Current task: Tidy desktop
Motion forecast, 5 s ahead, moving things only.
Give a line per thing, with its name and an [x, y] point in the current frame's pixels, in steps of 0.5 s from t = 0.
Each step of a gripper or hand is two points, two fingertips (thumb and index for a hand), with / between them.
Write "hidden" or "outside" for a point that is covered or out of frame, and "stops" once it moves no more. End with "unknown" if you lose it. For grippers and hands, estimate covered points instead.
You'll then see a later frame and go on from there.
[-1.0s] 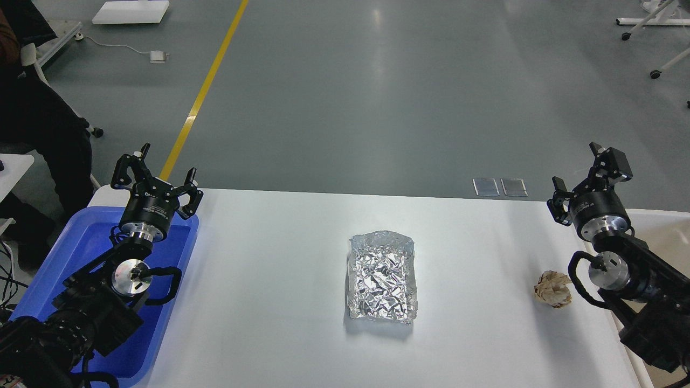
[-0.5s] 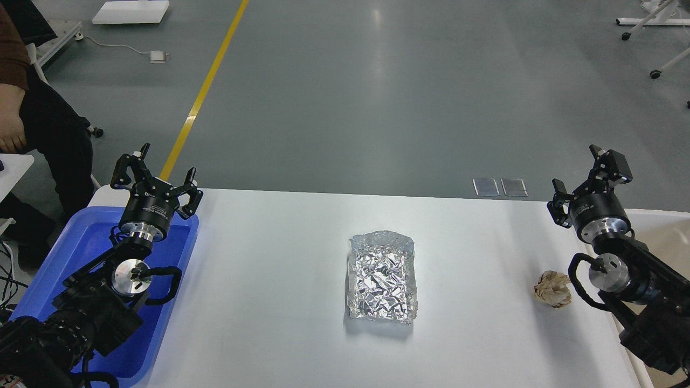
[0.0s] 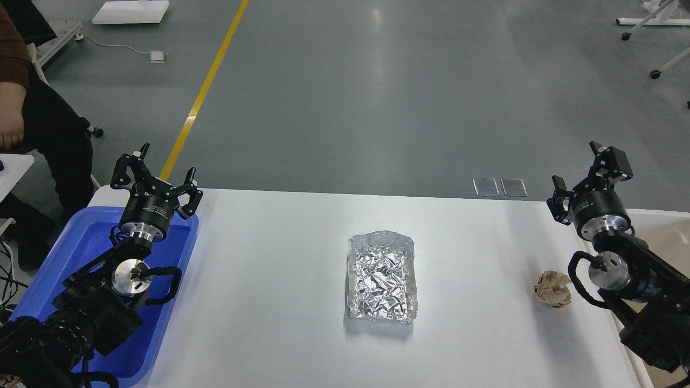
crumpled aluminum foil tray: [382, 277] [382, 277] [382, 277] [382, 277] [382, 277] [382, 277] [382, 277] [382, 277] [382, 277] [383, 277] [385, 255]
robot's right gripper: [603, 142]/[567, 172] [600, 142]/[565, 172] [601, 135]/[565, 165] [549, 106]/[539, 143] [454, 164]/[480, 183] [408, 228]/[438, 235] [393, 259]/[422, 265] [392, 263]/[420, 271] [395, 270]/[420, 277] [400, 283]/[403, 283] [402, 283]/[402, 283]

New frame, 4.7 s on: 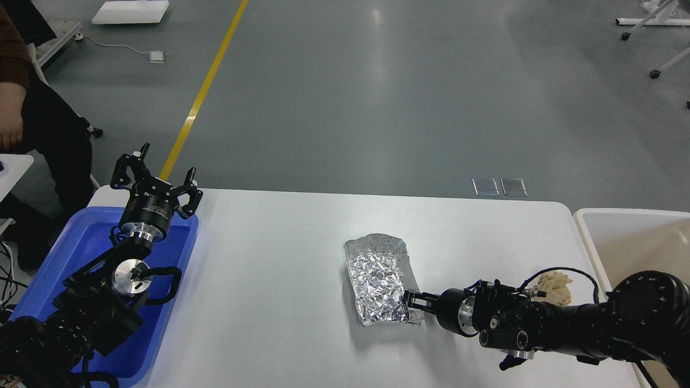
crumpled aluminum foil tray: [381, 280] [389, 231] [416, 175] [502, 111] [624, 104] [679, 140] hidden [679, 278] [667, 303] hidden hidden
human hand: [22, 139]/[15, 148] [22, 137]/[15, 146] [22, 136]/[15, 146] [22, 140]/[15, 148] [23, 138]/[16, 146] [23, 137]/[16, 146] [23, 138]/[16, 147] [23, 138]/[16, 147] [20, 134]/[14, 142] [17, 120]/[10, 131] [19, 114]/[12, 126]
robot's right gripper: [402, 286]/[402, 286] [402, 267]/[402, 267] [425, 191]/[425, 191] [520, 121]/[520, 121] [654, 127]/[654, 127] outside outside outside outside outside outside

